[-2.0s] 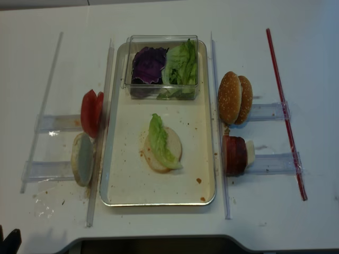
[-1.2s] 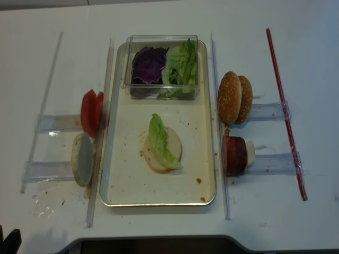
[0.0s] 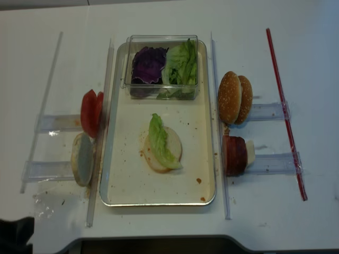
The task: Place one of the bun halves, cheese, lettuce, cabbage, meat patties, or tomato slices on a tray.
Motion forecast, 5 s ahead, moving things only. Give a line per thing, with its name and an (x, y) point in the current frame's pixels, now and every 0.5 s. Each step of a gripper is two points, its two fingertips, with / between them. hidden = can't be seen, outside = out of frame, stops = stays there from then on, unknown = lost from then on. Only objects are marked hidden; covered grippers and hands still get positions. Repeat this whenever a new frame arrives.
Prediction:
red tomato slice: (98, 113) (98, 113) (98, 113) (98, 113) (98, 113) (98, 113) (98, 113) (97, 113) (99, 105) (97, 100) (96, 95)
black robot gripper: (11, 225)/(32, 218) (24, 160)/(45, 156) (41, 116)/(62, 117) (61, 106)/(86, 109) (82, 95)/(110, 102) (90, 102)/(116, 110) (93, 109)/(112, 116) (95, 109)/(101, 111) (98, 100)/(103, 102) (96, 94)/(102, 96) (94, 89)/(100, 91)

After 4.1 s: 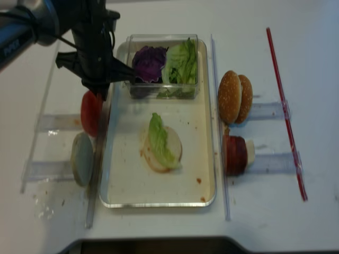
red tomato slice: (99, 104) (97, 99) (95, 94) (105, 99) (130, 114) (154, 130) (165, 139) (167, 142) (167, 143) (166, 145) (165, 146)
black robot gripper: (98, 98)/(104, 101) (96, 93)/(102, 96) (93, 89)/(100, 91) (103, 94)/(109, 95) (128, 112)/(134, 112) (153, 130)/(159, 129) (163, 140)/(168, 139) (163, 143)/(168, 142) (161, 144)/(167, 144) (158, 146)/(164, 145) (155, 147)/(162, 146)

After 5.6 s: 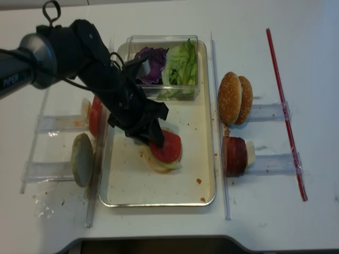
black robot gripper: (154, 147)/(162, 146) (142, 134)/(152, 135) (124, 96)/(136, 98) (81, 88)/(100, 90) (36, 83)/(60, 83) (23, 114)/(47, 110) (11, 183)/(33, 175) (0, 226)/(14, 219) (0, 238)/(15, 232) (0, 231)/(15, 225) (0, 231)/(10, 227)

